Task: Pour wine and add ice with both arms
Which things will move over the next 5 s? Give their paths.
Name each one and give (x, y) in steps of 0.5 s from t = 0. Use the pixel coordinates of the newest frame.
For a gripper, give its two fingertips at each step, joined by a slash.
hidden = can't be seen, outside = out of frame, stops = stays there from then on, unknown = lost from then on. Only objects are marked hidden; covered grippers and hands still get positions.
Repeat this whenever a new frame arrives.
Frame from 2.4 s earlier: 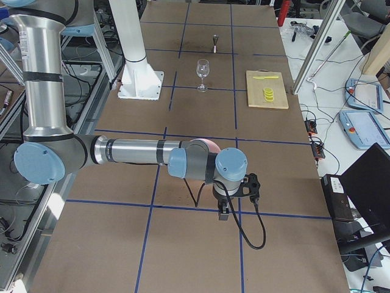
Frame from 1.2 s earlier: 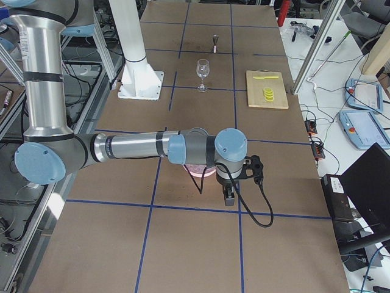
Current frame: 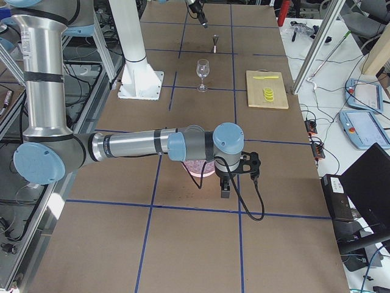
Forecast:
steel jigger: (215, 44) (215, 44) (215, 44) (215, 44) (215, 44) (216, 44) (217, 42) (222, 35) (224, 35) stops
robot's left gripper: (205, 22)/(205, 27) (204, 30)/(204, 37) (209, 36)/(210, 43) (213, 41)/(213, 48) (214, 42)/(214, 49) (214, 43)/(215, 48) (216, 43)/(217, 45) (222, 35)/(222, 37) (226, 36)/(226, 37) stops
robot's right gripper: (225, 171)/(224, 193) (227, 166)/(228, 188) (227, 165)/(228, 187) (228, 164)/(229, 185) (229, 164)/(230, 185) (229, 163)/(229, 184) (229, 161)/(229, 182) (229, 157)/(230, 178) (229, 152)/(229, 172) (226, 150)/(225, 168) (220, 145)/(217, 162)

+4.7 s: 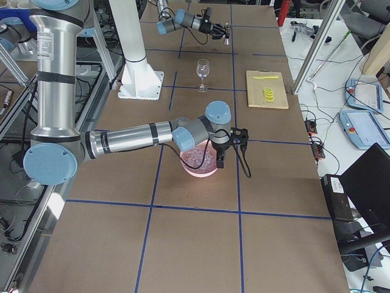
steel jigger: (227, 34) (224, 36) (220, 39) (213, 44) (209, 47) (206, 48) (203, 48) (205, 48) (207, 47) (208, 45) (208, 43)
robot's left gripper: (228, 35)/(228, 37) (226, 35)/(226, 38) (221, 41)/(220, 43) (215, 46)/(214, 48) (208, 49)/(207, 51) (205, 50)/(203, 53) (205, 49)/(204, 52) (208, 46)/(206, 50) (210, 46)/(208, 50) (211, 44)/(210, 47) (211, 42)/(210, 45)
robot's right gripper: (223, 148)/(222, 166) (216, 144)/(213, 161) (208, 143)/(205, 159) (207, 142)/(204, 157) stops

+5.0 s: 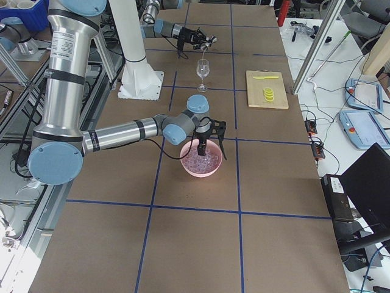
steel jigger: (208, 43) (209, 44) (211, 40) (213, 37) (215, 35) (217, 35) (218, 34) (218, 34) (219, 33) stops
robot's left gripper: (211, 42)/(210, 45) (211, 43)/(210, 46) (213, 40)/(212, 43) (216, 35)/(215, 38) (219, 32)/(218, 36) (218, 35)/(218, 39) (220, 34)/(219, 37) (220, 34)/(219, 37) (220, 33)/(220, 37) stops
robot's right gripper: (206, 139)/(203, 154) (207, 139)/(203, 154) (207, 140)/(204, 155) (204, 145)/(202, 160) (201, 146)/(200, 162) (200, 147)/(198, 162) (198, 147)/(196, 162) (196, 150)/(195, 164) (195, 151)/(194, 165) (194, 152)/(193, 165) (192, 152)/(191, 164)

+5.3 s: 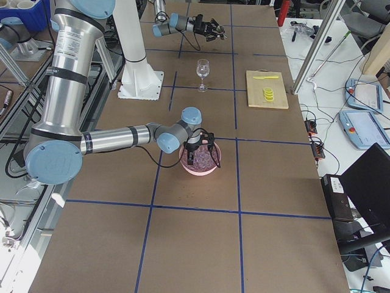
clear ice cube: (190, 162) (190, 162) (190, 162) (193, 159) (198, 152) (204, 144) (211, 134) (217, 119) (221, 104) (218, 93) (216, 82)
robot's left gripper: (223, 32)/(222, 36) (223, 32)/(222, 36) (223, 32)/(222, 36) (223, 33)/(222, 36) (223, 33)/(222, 36) (222, 35)/(221, 38) (221, 34)/(220, 37) (218, 33)/(218, 35) (217, 34)/(217, 36) (217, 36)/(217, 38) (216, 39)/(216, 40)
robot's right gripper: (192, 152)/(191, 164) (191, 156)/(191, 162) (191, 156)/(191, 162) (194, 153)/(193, 159) (200, 148)/(199, 155) (206, 142)/(206, 149) (213, 129)/(212, 136) (219, 114)/(218, 121) (226, 92)/(225, 100) (222, 77)/(221, 84) (219, 68)/(218, 75)

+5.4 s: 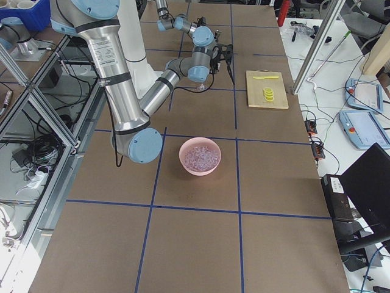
clear ice cube: (214, 73) (213, 73) (212, 72) (211, 71) (208, 69) (205, 67) (204, 65) (202, 63) (201, 64) (202, 73) (202, 73)
robot's left gripper: (216, 40)/(216, 41) (215, 41)/(215, 43) (214, 43)/(214, 44) (214, 42)/(214, 45) (213, 40)/(213, 46) (211, 40)/(211, 47) (209, 39)/(208, 45) (208, 38)/(207, 45) (208, 38)/(207, 45) (207, 36)/(206, 43) (207, 31)/(204, 37)
robot's right gripper: (218, 64)/(217, 71) (217, 63)/(216, 70) (215, 62)/(215, 69) (214, 61)/(214, 68) (212, 59)/(211, 66) (209, 57)/(209, 64) (204, 54)/(204, 61) (203, 54)/(203, 60) (204, 54)/(204, 61) (204, 49)/(203, 64) (206, 52)/(205, 66)

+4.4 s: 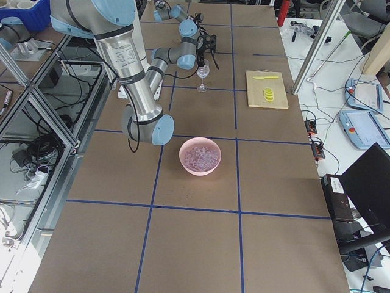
robot's left gripper: (207, 37)/(206, 44) (207, 31)/(204, 38) (209, 23)/(206, 29) (216, 15)/(214, 22) (227, 8)/(224, 16) outside/(233, 4) outside outside outside stops
robot's right gripper: (204, 49)/(203, 64) (206, 52)/(205, 66) (213, 58)/(211, 72) (219, 73)/(220, 86) (227, 97)/(231, 109) (235, 125)/(241, 140) (232, 155)/(238, 174) (230, 170)/(234, 190) (228, 175)/(230, 196) (225, 179)/(225, 201) (219, 186)/(220, 208)

